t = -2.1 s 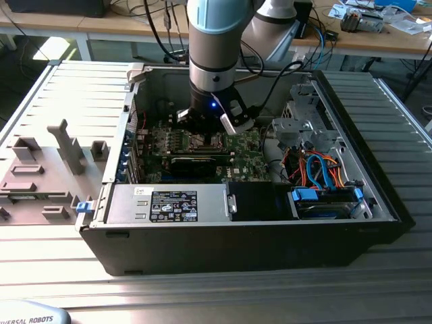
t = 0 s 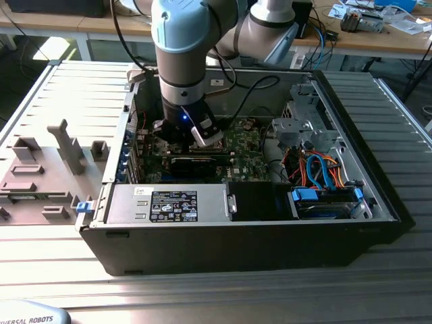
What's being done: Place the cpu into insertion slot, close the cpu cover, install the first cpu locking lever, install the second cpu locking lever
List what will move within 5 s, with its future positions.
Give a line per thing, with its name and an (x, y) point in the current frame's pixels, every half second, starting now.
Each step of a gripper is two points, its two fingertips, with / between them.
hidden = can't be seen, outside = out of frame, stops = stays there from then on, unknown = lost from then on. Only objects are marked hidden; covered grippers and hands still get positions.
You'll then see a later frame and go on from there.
metal CPU locking lever: (184, 143) (184, 143) (184, 143) (184, 143) (184, 143) (184, 143) (186, 143) (190, 142) (196, 144) (201, 146) (202, 147)
gripper: (188, 151)/(188, 151) (186, 151)/(186, 151) (186, 149)/(186, 149) (186, 148)/(186, 148) (186, 148)/(186, 148) (186, 149)/(186, 149) (188, 149)/(187, 149) (191, 148)/(191, 148) (199, 147)/(199, 147) (205, 147)/(204, 147) (206, 142)/(206, 142)

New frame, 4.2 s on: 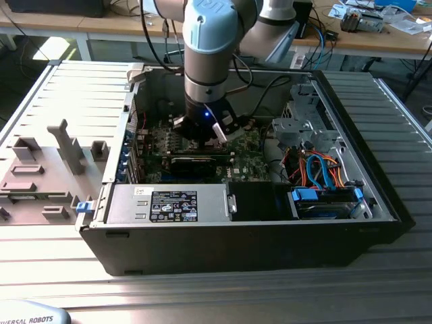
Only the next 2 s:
gripper: (202, 147)/(201, 147) (205, 147)/(205, 147) (206, 139)/(206, 139) (206, 131)/(206, 131) (207, 128)/(206, 128)

